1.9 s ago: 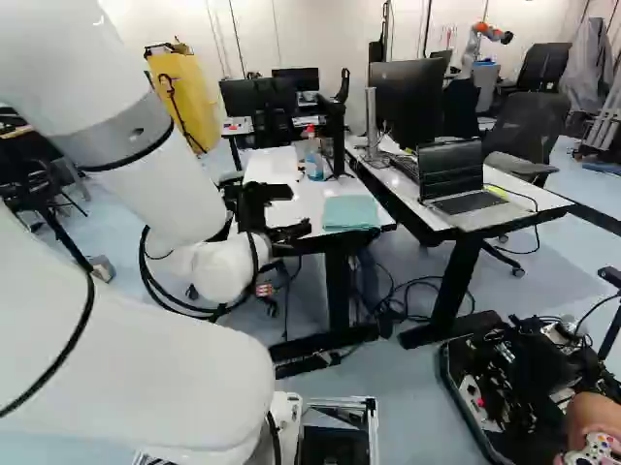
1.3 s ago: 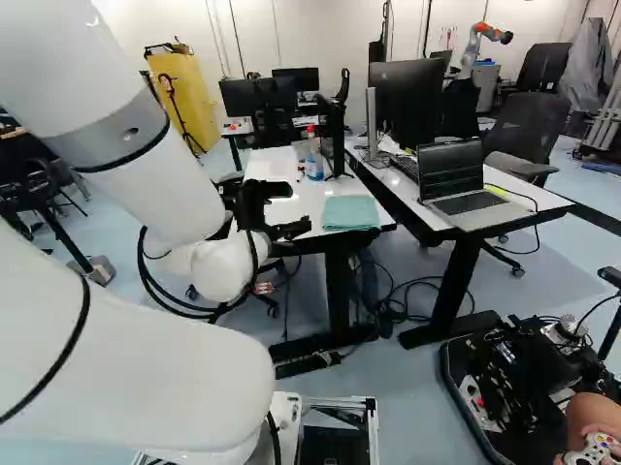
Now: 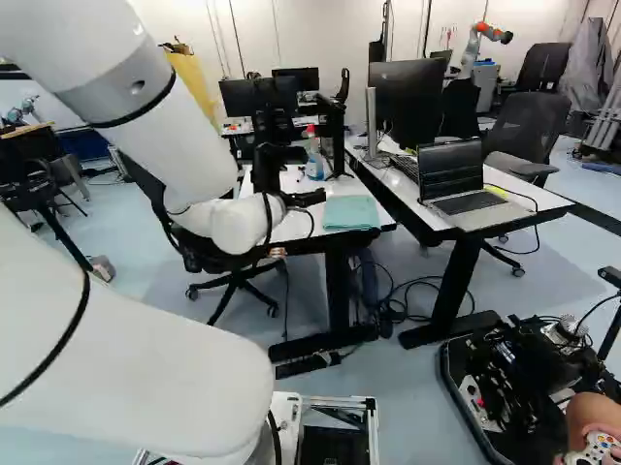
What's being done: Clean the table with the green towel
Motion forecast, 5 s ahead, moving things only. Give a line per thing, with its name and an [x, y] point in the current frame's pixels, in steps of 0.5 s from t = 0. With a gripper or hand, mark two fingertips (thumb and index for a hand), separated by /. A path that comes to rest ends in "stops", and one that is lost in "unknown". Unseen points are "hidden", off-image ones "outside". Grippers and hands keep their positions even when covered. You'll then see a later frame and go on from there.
robot gripper: [276, 198]/[325, 196] [290, 193]/[338, 192] [304, 189]/[349, 189] [313, 187]/[358, 189] [317, 190]/[362, 191] [321, 193]/[366, 194] [324, 195]/[369, 197] [326, 197]/[370, 199] [328, 199]/[372, 201] [329, 201]/[373, 203] [329, 203]/[374, 205]
hand on the right: [611, 450]/[586, 428] [611, 450]/[586, 428] [611, 450]/[585, 429] [609, 454]/[582, 433] [610, 454]/[577, 436] [611, 455]/[572, 439] [612, 455]/[568, 441] [613, 454]/[569, 440] stops

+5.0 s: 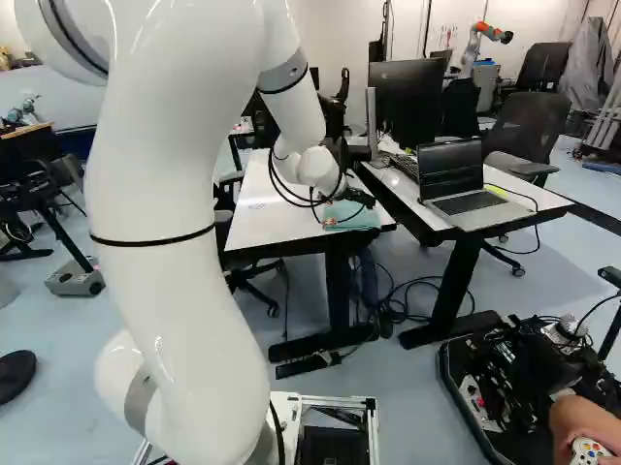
robot gripper: [329, 203]/[374, 205] [329, 204]/[373, 207] [329, 205]/[373, 208] [329, 205]/[373, 208] [334, 206]/[364, 208] [344, 207]/[354, 208] [345, 207]/[352, 208] [345, 202]/[352, 203] [345, 196]/[352, 197] [345, 193]/[352, 194] [343, 187]/[350, 188]
hand on the right: [614, 452]/[572, 437] [614, 452]/[572, 437] [614, 452]/[572, 437] [606, 449]/[572, 437] [604, 448]/[572, 437] [602, 451]/[572, 437] [599, 457]/[572, 436] stops

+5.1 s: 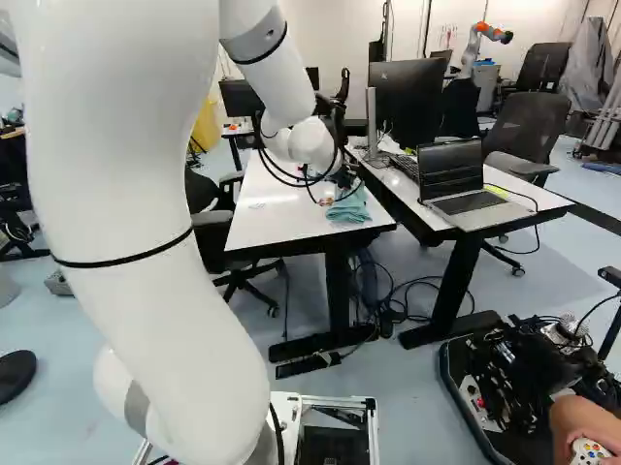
green towel: [348, 206] [343, 205] [332, 199] [322, 193] [314, 191] [305, 190] [296, 187] [289, 184] [283, 181] [278, 180] [275, 178]
silver game controller: [589, 459] [589, 459] [589, 459] [589, 459] [589, 460] [588, 460] [588, 460] [588, 460] [571, 454] [560, 440] [559, 438]
robot gripper: [343, 186]/[349, 187] [337, 187]/[343, 188] [327, 181]/[334, 181] [317, 176]/[324, 176] [308, 174]/[315, 174] [299, 171]/[305, 171] [289, 169]/[296, 169] [282, 168]/[289, 168] [277, 165]/[283, 165] [270, 164]/[277, 164] [267, 162]/[274, 162]
hand on the right: [600, 461]/[572, 437] [600, 461]/[572, 437] [600, 461]/[572, 437] [600, 461]/[571, 437] [599, 461]/[571, 437] [598, 460]/[571, 438] [599, 460]/[571, 438] [601, 460]/[571, 438] [585, 452]/[561, 430] [574, 435]/[550, 416] [573, 432]/[548, 414]

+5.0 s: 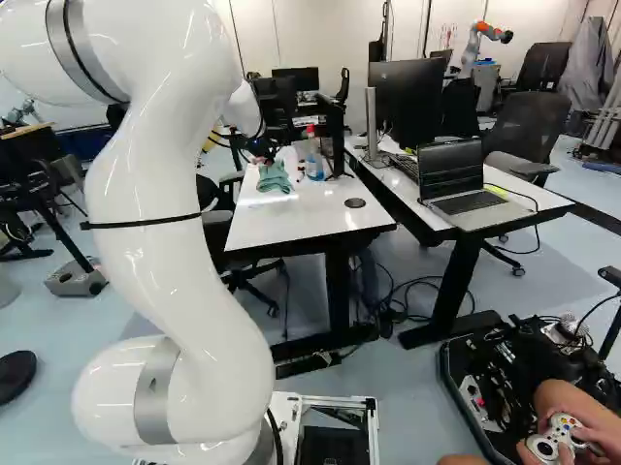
green towel: [275, 178] [276, 182] [278, 190] [278, 192] [279, 194] stops
robot gripper: [267, 162]/[274, 162] [268, 167]/[275, 167] [270, 174]/[277, 174] [271, 176]/[278, 176] [272, 180]/[279, 180] [273, 183]/[279, 183] [272, 186]/[279, 186] [272, 189]/[278, 189] stops

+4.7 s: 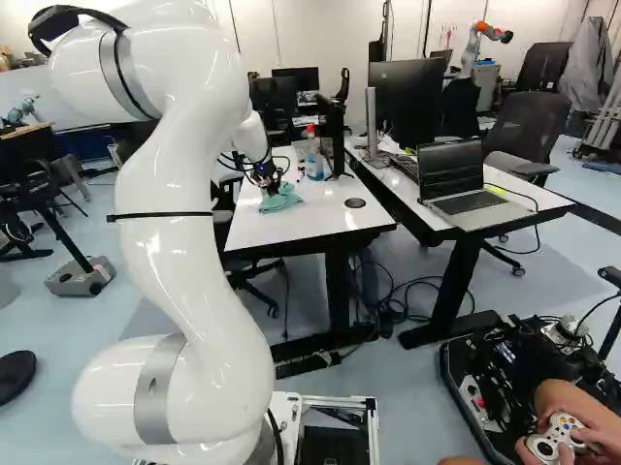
green towel: [279, 198] [279, 198] [275, 197] [269, 197] [263, 197] [259, 200] [262, 205] [270, 208] [276, 206] [279, 202] [281, 198]
robot gripper: [272, 193]/[278, 193] [271, 192]/[278, 192] [266, 192]/[272, 192] [257, 192]/[264, 192] [249, 193]/[256, 193] [245, 196]/[251, 196] [248, 201]/[255, 201] [259, 202]/[266, 202] [268, 200]/[275, 200] [272, 195]/[279, 195] [276, 191]/[282, 191]

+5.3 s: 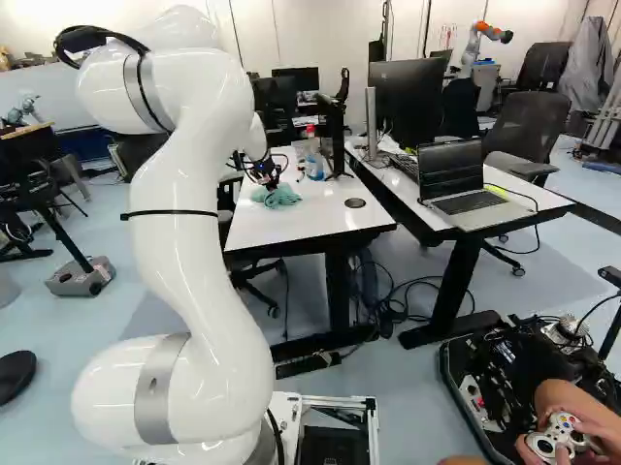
green towel: [277, 196] [267, 195] [256, 199] [258, 202] [260, 206] [264, 208] [274, 205] [280, 201] stops
robot gripper: [270, 189]/[277, 189] [258, 189]/[265, 189] [246, 193]/[253, 193] [250, 197]/[257, 197] [254, 200]/[261, 200] [259, 203]/[266, 203] [272, 200]/[279, 200] [276, 195]/[283, 195] [275, 190]/[282, 190] [273, 188]/[280, 188] [272, 185]/[278, 185]

